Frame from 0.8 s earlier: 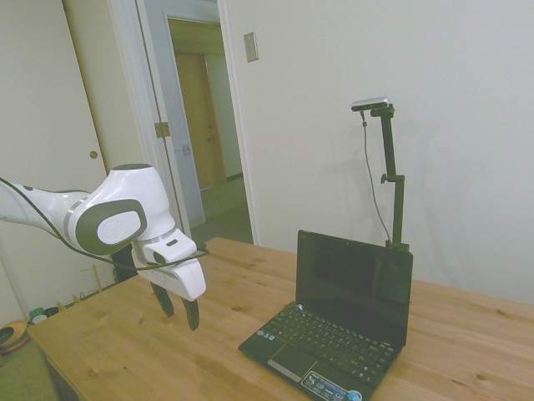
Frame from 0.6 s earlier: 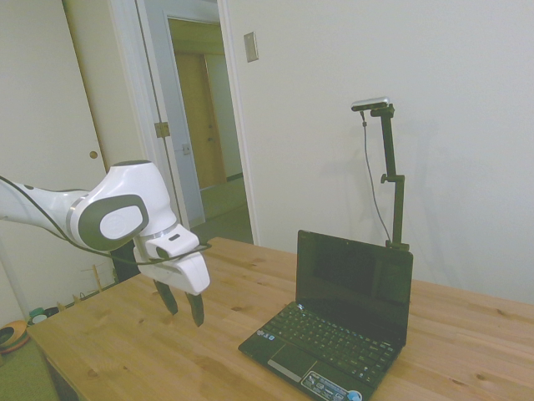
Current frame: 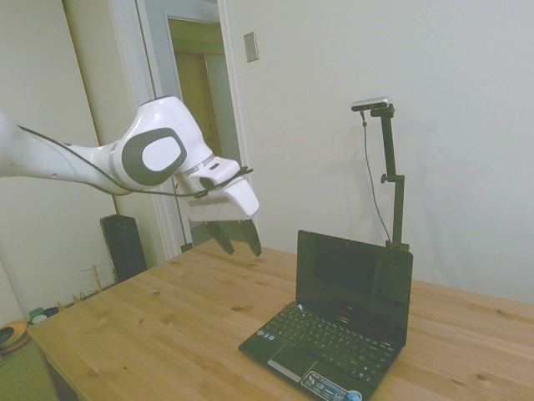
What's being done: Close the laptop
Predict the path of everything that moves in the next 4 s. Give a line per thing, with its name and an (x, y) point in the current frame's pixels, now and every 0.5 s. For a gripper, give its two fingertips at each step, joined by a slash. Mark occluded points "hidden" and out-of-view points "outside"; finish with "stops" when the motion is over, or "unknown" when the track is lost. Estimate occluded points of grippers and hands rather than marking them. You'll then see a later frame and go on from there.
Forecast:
gripper: (253, 259)/(229, 257) (311, 211)/(285, 213) (358, 210)/(331, 208) (372, 238)/(345, 231) (371, 239)/(347, 233) (367, 238)/(351, 234) (355, 239)/(354, 239) (342, 244)/(342, 244) (318, 269)/(318, 269)

